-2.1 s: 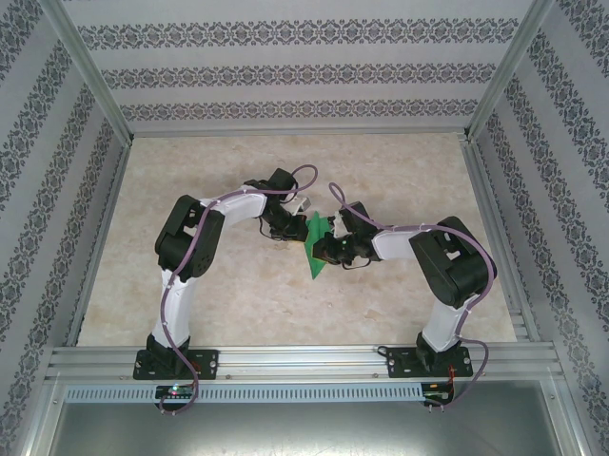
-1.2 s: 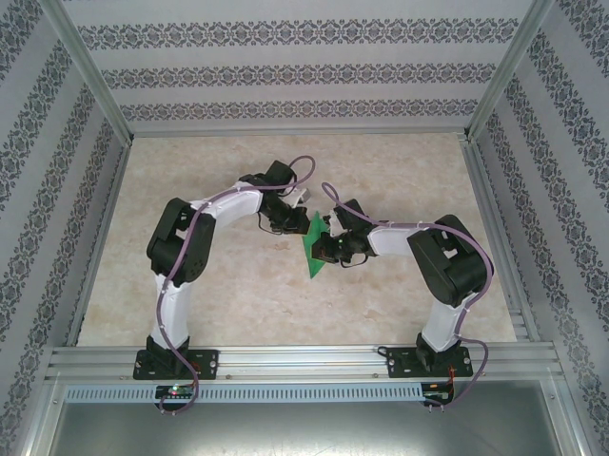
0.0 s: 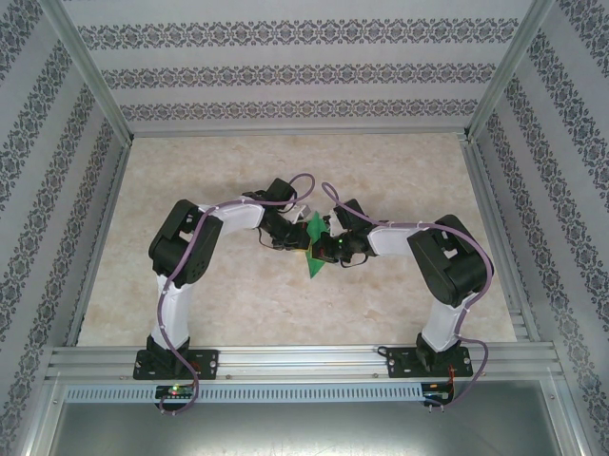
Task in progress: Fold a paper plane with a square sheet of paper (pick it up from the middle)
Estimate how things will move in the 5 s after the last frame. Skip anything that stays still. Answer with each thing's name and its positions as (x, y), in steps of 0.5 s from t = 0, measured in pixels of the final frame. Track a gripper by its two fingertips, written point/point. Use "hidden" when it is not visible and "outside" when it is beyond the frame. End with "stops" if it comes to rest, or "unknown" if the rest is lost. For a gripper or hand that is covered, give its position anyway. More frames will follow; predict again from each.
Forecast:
robot's right gripper: (313, 257)/(313, 257) (314, 259)/(316, 260) (308, 261)/(309, 262) (307, 266)/(308, 266) (305, 268)/(307, 268) (309, 269)/(312, 269) (311, 276)/(313, 276) (310, 273)/(312, 274) (313, 266)/(315, 266) (310, 269)/(312, 269) (308, 266)/(310, 267)

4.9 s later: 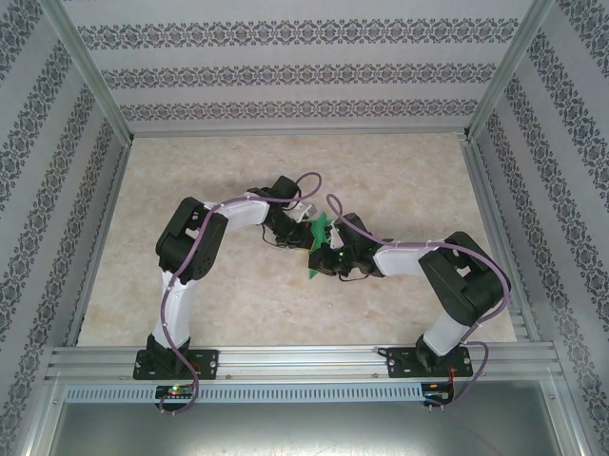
robot's right gripper: (308, 266)/(310, 266) (307, 271)/(308, 271) (306, 272)/(307, 273) (302, 277)/(304, 277) (300, 287)/(302, 287) (313, 268)/(314, 268) (323, 252)/(324, 253) (322, 238)/(323, 238) (320, 235)/(321, 236) stops

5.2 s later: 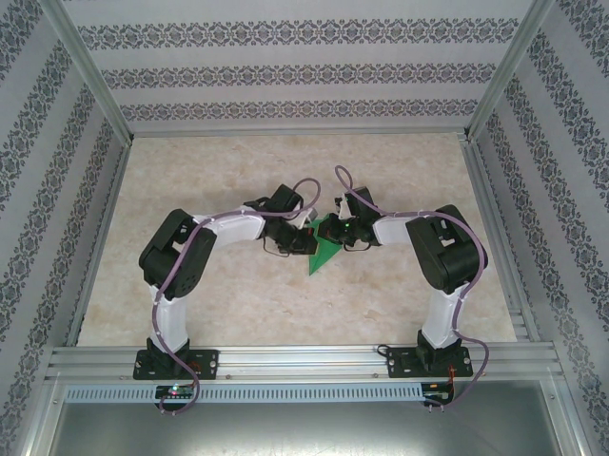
robot's left gripper: (315, 253)/(316, 253) (316, 265)/(317, 265) (316, 266)/(317, 266) (316, 267)/(317, 267) (316, 267)/(316, 267) (314, 269)/(315, 269) (314, 269)/(315, 269) (312, 272)/(312, 272) (306, 278)/(307, 278) (300, 288)/(301, 289) (299, 282)/(303, 283)
robot's right gripper: (319, 234)/(320, 235) (320, 234)/(320, 235) (324, 233)/(325, 234) (329, 227)/(329, 228) (336, 215)/(337, 215) (346, 207)/(347, 208) (320, 232)/(321, 233) (322, 240)/(323, 240) (321, 241)/(322, 242) (321, 240)/(322, 240) (322, 229)/(328, 231)

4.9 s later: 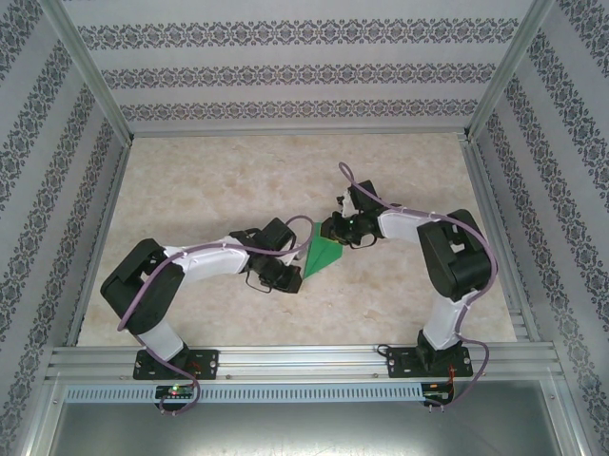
green folded paper: (323, 247) (324, 247) (324, 245) (325, 243) (326, 241) (325, 220) (323, 198) (323, 186) (324, 186) (324, 187) (331, 192)
robot's left gripper: (296, 290)/(298, 291) (302, 260)/(314, 264) (308, 253)/(318, 256) (315, 254)/(316, 254) (317, 247)/(317, 247) (318, 219)/(319, 219) (317, 194)/(317, 194) (317, 195)/(317, 194) (319, 194)/(320, 193) (318, 196)/(322, 194) (297, 196)/(311, 193)
robot's right gripper: (321, 235)/(326, 237) (334, 225)/(342, 229) (347, 233)/(357, 238) (349, 236)/(359, 241) (347, 234)/(357, 242) (342, 221)/(350, 234) (331, 211)/(336, 225) (325, 204)/(327, 215) (319, 202)/(321, 211) (319, 207)/(319, 209) (330, 213)/(330, 213)

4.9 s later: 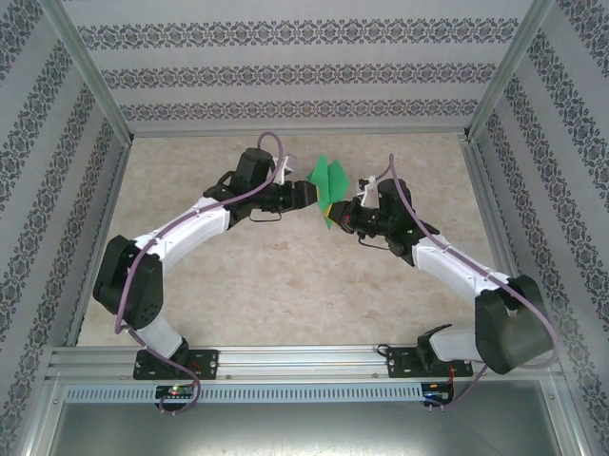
green folded paper: (328, 188) (341, 208) (330, 232) (313, 246) (310, 250) (310, 251) (310, 251) (313, 250) stops
robot's left gripper: (306, 200)/(319, 197) (261, 188)/(276, 184) (254, 207)/(269, 201) (254, 211)/(269, 205) (254, 213)/(269, 208) (256, 225)/(271, 218) (270, 231)/(285, 225) (279, 240)/(295, 235) (291, 246)/(308, 243) (297, 259)/(308, 255) (301, 261)/(307, 259)
robot's right gripper: (325, 214)/(325, 214) (369, 234)/(369, 234) (345, 260)/(345, 260) (320, 277)/(327, 271) (306, 274)/(320, 265) (313, 257)/(319, 255) (318, 258)/(318, 258) (327, 260)/(327, 260) stops

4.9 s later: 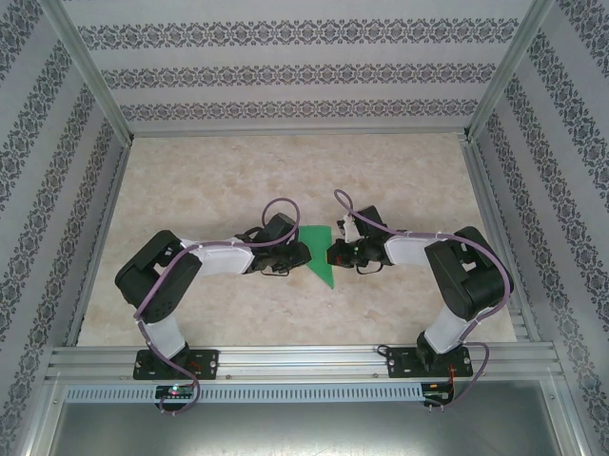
green folded paper: (317, 250) (319, 250) (324, 250) (330, 250) (337, 251) (339, 251) (340, 251) (343, 251) stops
robot's left gripper: (300, 261)/(308, 258) (306, 255)/(308, 254) (319, 248)/(320, 248) (320, 251)/(322, 251) (322, 252)/(324, 251) (323, 252)/(324, 252) (324, 252)/(325, 252) (333, 251)/(334, 251) (340, 250)/(341, 250) stops
robot's right gripper: (328, 260)/(328, 260) (328, 260)/(328, 260) (328, 260)/(328, 260) (331, 263)/(331, 263) (335, 264)/(335, 264) (343, 265)/(343, 265) stops

